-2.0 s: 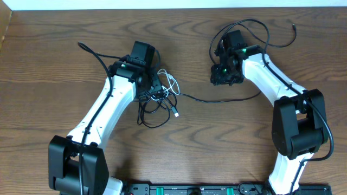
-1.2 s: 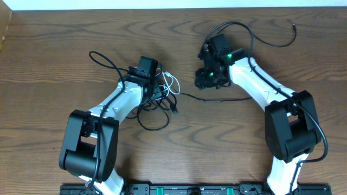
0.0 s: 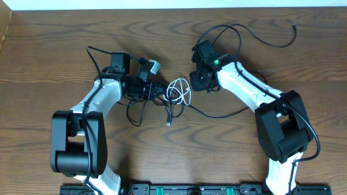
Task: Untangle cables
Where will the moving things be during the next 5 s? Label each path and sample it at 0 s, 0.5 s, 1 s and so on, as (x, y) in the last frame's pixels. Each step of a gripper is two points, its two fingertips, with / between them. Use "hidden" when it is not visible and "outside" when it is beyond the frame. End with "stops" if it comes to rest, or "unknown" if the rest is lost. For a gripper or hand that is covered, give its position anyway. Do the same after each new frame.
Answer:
robot's left gripper: (165, 90)/(165, 90) (165, 90)/(165, 90) (165, 90)/(165, 91) (165, 90)/(165, 91) (165, 90)/(165, 91) (165, 90)/(165, 91) (165, 91)/(165, 91) (158, 98)/(164, 98) (161, 100)/(162, 100) (157, 100)/(158, 100) (155, 100)/(156, 100)
robot's right gripper: (195, 85)/(199, 85) (172, 93)/(179, 91) (180, 103)/(185, 101) (179, 97)/(185, 95) (182, 95)/(182, 95) (184, 85)/(191, 83) (175, 92)/(181, 89) (176, 93)/(179, 92) (176, 94)/(179, 92) (177, 90)/(177, 90) (175, 72)/(182, 67)

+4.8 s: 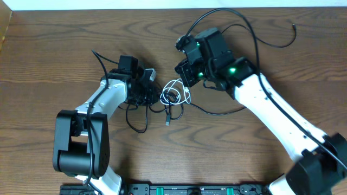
white cable: (175, 93) (174, 93) (174, 94) (173, 93) (173, 94) (172, 95) (173, 89) (170, 84) (169, 83) (171, 87) (173, 95)
short black USB cable: (140, 108) (140, 108) (140, 108) (140, 108) (140, 108) (140, 108) (141, 107) (140, 107) (137, 103) (135, 101) (133, 102)
robot's left gripper: (155, 100)/(156, 100) (155, 100)/(156, 100) (155, 100)/(156, 100) (155, 100)/(156, 100) (155, 100)/(155, 100) (155, 100)/(155, 100) (155, 100)/(156, 100) (151, 100)/(152, 100) (152, 97)/(153, 97) (154, 89)/(155, 89) (152, 89)/(153, 89)
robot's right gripper: (176, 70)/(176, 70) (167, 88)/(176, 83) (174, 95)/(177, 93) (176, 80)/(176, 80) (173, 81)/(178, 77) (176, 88)/(176, 88) (192, 75)/(192, 75) (200, 51)/(200, 51) (167, 79)/(172, 76) (156, 78)/(161, 78) (159, 84)/(166, 85)

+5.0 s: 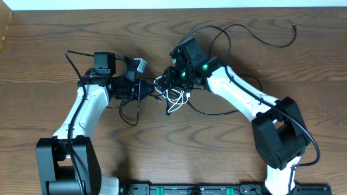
white cable: (173, 95) (171, 93) (158, 87) (158, 86) (158, 84) (158, 83) (157, 81) (157, 79) (157, 82) (156, 86) (154, 91)
long black cable: (235, 75) (235, 75) (230, 75) (230, 74) (230, 74) (230, 74) (230, 74) (229, 74) (229, 74) (227, 74) (226, 75)
robot's left gripper: (152, 89)/(153, 89) (152, 88)/(153, 88) (140, 86)/(141, 86) (142, 90)/(147, 88) (131, 73)/(143, 69) (144, 84)/(151, 82) (139, 85)/(145, 83) (140, 85)/(144, 83) (149, 77)/(151, 77) (149, 78)/(150, 78) (150, 71)/(151, 71)
robot's right gripper: (159, 84)/(166, 85) (163, 82)/(169, 82) (163, 85)/(173, 83) (164, 84)/(175, 81) (165, 84)/(176, 80) (167, 84)/(179, 80) (162, 78)/(174, 74) (162, 79)/(174, 74) (163, 79)/(175, 74) (156, 82)/(169, 73) (149, 79)/(159, 68)

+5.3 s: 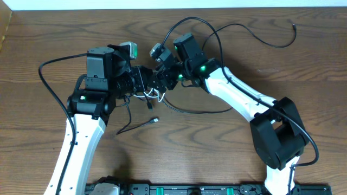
white cable: (153, 93) (158, 91) (170, 81) (171, 86) (167, 87) (166, 93) (165, 97) stops
short black USB cable: (132, 108) (137, 110) (132, 109) (127, 107) (128, 109) (133, 117) (138, 125) (141, 128) stops
robot's left gripper: (151, 72)/(152, 72) (163, 73)/(164, 73) (157, 72)/(158, 72) (134, 50)/(144, 48) (137, 73)/(146, 69) (122, 72)/(129, 65) (128, 93)/(132, 84) (133, 100)/(137, 91) (140, 101)/(144, 91) (136, 105)/(139, 94) (134, 105)/(135, 92)
robot's right gripper: (146, 84)/(155, 72) (147, 77)/(154, 69) (167, 69)/(168, 68) (168, 76)/(168, 76) (163, 77)/(163, 77) (162, 84)/(162, 84) (162, 89)/(162, 89) stops

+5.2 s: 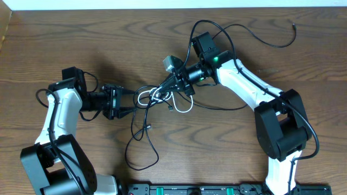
white cable: (164, 97) (162, 100) (162, 101) (161, 104) (161, 109) (160, 103) (156, 99) (156, 92) (154, 89) (157, 86) (159, 85)
short black USB cable: (143, 129) (141, 130) (139, 127) (131, 120) (125, 118) (124, 118) (122, 119) (129, 118) (133, 119) (136, 117) (137, 116)
robot's left gripper: (136, 107)/(137, 93) (140, 110)/(143, 96) (137, 93)/(137, 92) (121, 65)/(121, 65) (83, 68)/(82, 67) (96, 76)/(95, 64) (110, 79)/(114, 71) (117, 86)/(120, 74) (134, 81)/(134, 73) (135, 90)/(137, 80) (135, 93)/(137, 83)
robot's right gripper: (160, 90)/(160, 90) (157, 92)/(157, 92) (157, 93)/(157, 93) (157, 96)/(157, 96) (156, 106)/(156, 106) (152, 97)/(152, 97) (150, 89)/(150, 89) (152, 84)/(152, 84) (150, 81)/(150, 81) (153, 76)/(153, 76) (153, 75)/(153, 75)

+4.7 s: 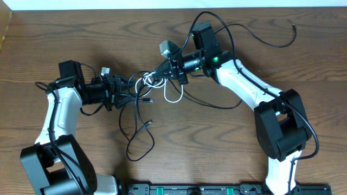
short black USB cable: (137, 116) (137, 116) (136, 116) (136, 116) (136, 116) (135, 117) (133, 115) (132, 110) (149, 107) (148, 109) (147, 111)
robot's left gripper: (135, 93)/(137, 83) (136, 94)/(137, 83) (139, 96)/(137, 75) (135, 88)/(134, 76) (134, 87)/(134, 78) (132, 85)/(132, 84) (125, 81)/(125, 80) (131, 59)/(131, 59) (133, 58)/(133, 58) (146, 61)/(146, 61) (155, 61)/(155, 60)
robot's right gripper: (153, 75)/(153, 75) (154, 75)/(154, 75) (153, 75)/(153, 75) (153, 77)/(153, 77) (152, 78)/(152, 78) (152, 78)/(152, 78) (151, 80)/(151, 80) (156, 79)/(156, 79) (170, 78)/(170, 78) (159, 85)/(160, 79) (157, 84)/(160, 73)

